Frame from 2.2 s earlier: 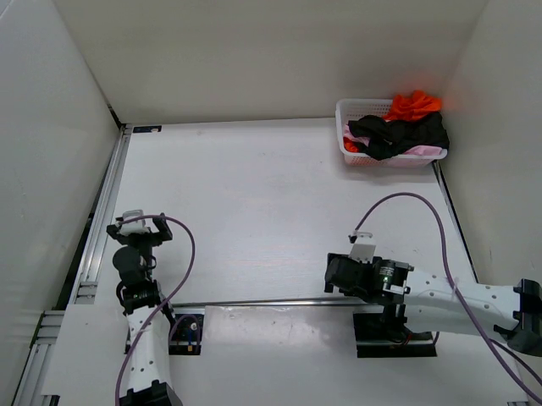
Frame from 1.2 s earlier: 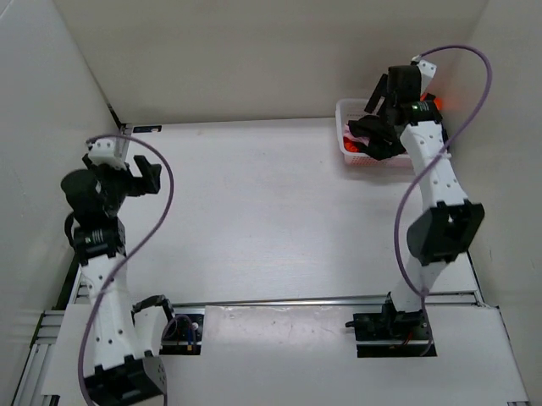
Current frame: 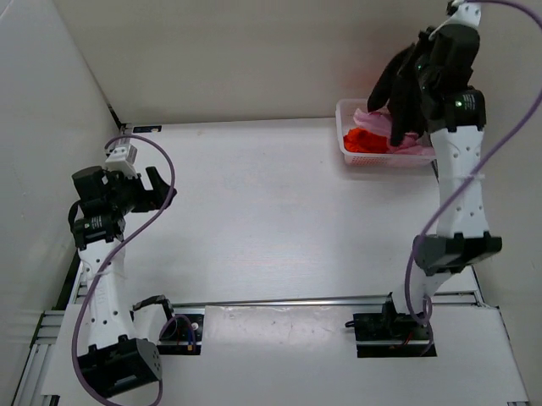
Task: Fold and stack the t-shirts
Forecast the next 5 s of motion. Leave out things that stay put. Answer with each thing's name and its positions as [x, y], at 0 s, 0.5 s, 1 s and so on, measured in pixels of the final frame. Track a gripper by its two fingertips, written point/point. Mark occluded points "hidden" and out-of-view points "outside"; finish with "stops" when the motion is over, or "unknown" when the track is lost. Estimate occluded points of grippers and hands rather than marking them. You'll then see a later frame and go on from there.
black t-shirt: [408, 83] [335, 115] [258, 194] [252, 206] [252, 206] [249, 201] [237, 188] [221, 177] [248, 206] [252, 215] [252, 216]
robot's left gripper: [149, 191]/[174, 189] [151, 190]/[176, 190] [148, 187]/[173, 186] [183, 212]/[207, 213] [209, 221]/[220, 224] [211, 217]/[211, 217] [164, 129]/[164, 129] [203, 66]/[203, 66] [233, 144]/[255, 150] [175, 233]/[196, 235] [172, 255]/[191, 256]
robot's right gripper: [408, 55]/[408, 55] [373, 1]/[373, 1] [284, 122]/[301, 128] [309, 180]/[334, 182] [296, 194]/[316, 195] [303, 197]/[303, 197] [308, 184]/[308, 184] [304, 182]/[304, 182] [321, 176]/[339, 180] [331, 241]/[352, 244] [325, 268]/[346, 269]

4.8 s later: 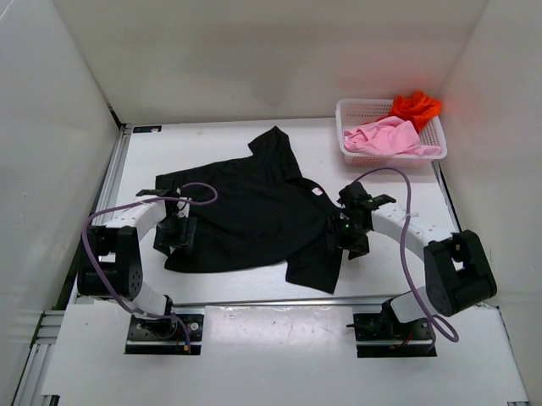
black t-shirt: [252, 215] [252, 216] [241, 160] [245, 181] [249, 204] [252, 217] [253, 219] [252, 222] [252, 221] [251, 219] [251, 208]
robot's left gripper: [171, 255]/[191, 255] [183, 261]/[183, 261] [161, 142]/[161, 142] [161, 149]/[161, 149] [160, 243]/[179, 242] [156, 260]/[177, 257] [170, 277]/[170, 277] [158, 277]/[175, 275] [167, 278]/[174, 276] [172, 278]/[172, 278] [165, 245]/[165, 245]
robot's right gripper: [327, 256]/[348, 257] [331, 271]/[331, 271] [326, 139]/[326, 139] [340, 156]/[340, 156] [332, 255]/[332, 255] [331, 254]/[331, 254] [336, 270]/[336, 270] [328, 277]/[347, 279] [327, 287]/[341, 289] [327, 293]/[327, 293] [325, 222]/[325, 222]

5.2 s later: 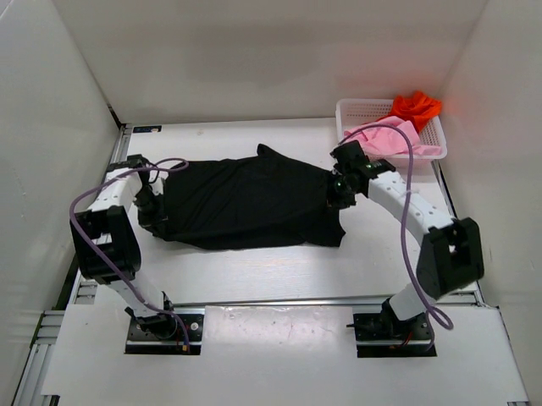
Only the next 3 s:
robot's left gripper: [164, 236]/[164, 236] [168, 229]/[170, 228] [156, 203]/[164, 199] [170, 214]/[182, 213] [166, 207]/[178, 207] [165, 215]/[177, 214] [176, 218]/[176, 218]
robot's right gripper: [326, 208]/[326, 208] [327, 193]/[327, 193] [326, 188]/[326, 188] [323, 183]/[323, 183] [324, 188]/[324, 188] [324, 190]/[324, 190] [325, 192]/[325, 192]

